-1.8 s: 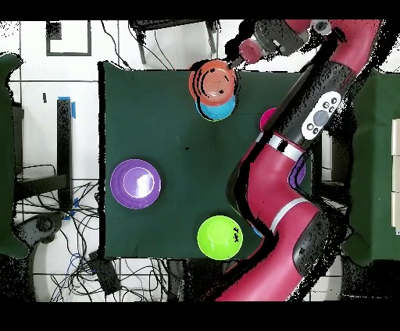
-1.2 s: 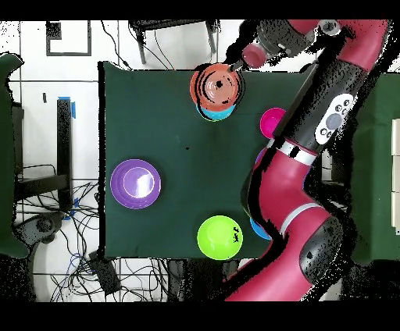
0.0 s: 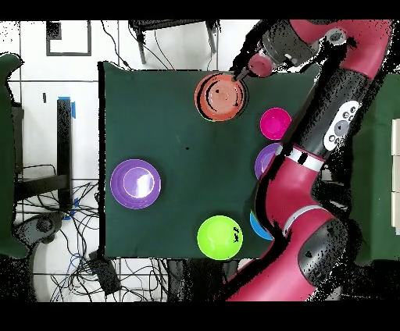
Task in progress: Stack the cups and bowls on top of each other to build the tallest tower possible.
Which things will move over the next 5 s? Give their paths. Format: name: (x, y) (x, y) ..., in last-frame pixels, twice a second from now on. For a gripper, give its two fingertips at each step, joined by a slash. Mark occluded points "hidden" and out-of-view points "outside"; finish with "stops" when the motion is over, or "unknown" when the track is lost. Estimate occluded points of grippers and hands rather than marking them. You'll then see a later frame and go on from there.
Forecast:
orange bowl: (219, 97) (223, 103) (221, 106) (216, 106) (217, 105) (217, 105) (217, 105) (215, 105) stops
gripper: (237, 77)/(237, 77) (240, 84)/(240, 84) (237, 87)/(237, 87) (232, 86)/(232, 86) (231, 86)/(231, 86) (233, 86)/(233, 86) (234, 86)/(234, 86) (231, 86)/(231, 86) stops

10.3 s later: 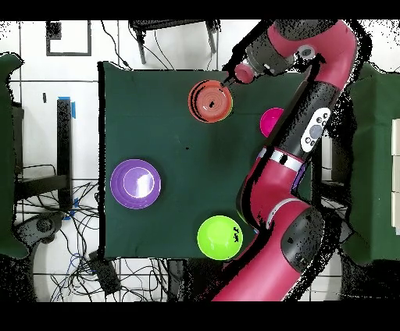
orange bowl: (210, 101) (210, 101) (211, 101) (211, 101) (211, 101) (211, 101) (211, 101) (210, 101) (195, 115) (156, 148) (153, 150)
small green bowl: (216, 104) (216, 104) (216, 104) (216, 104) (216, 104) (216, 104) (216, 104) (216, 104) (208, 110) (188, 128) (188, 129)

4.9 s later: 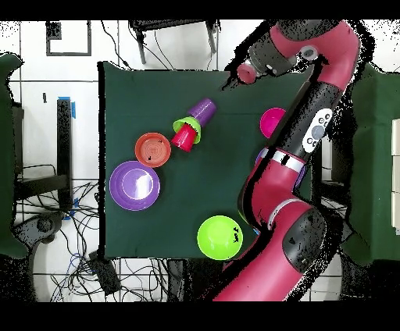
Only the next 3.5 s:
gripper: (224, 88)/(229, 81) (226, 87)/(231, 80) (228, 87)/(233, 80) (228, 87)/(233, 80) (231, 87)/(236, 80) (239, 87)/(244, 81) stops

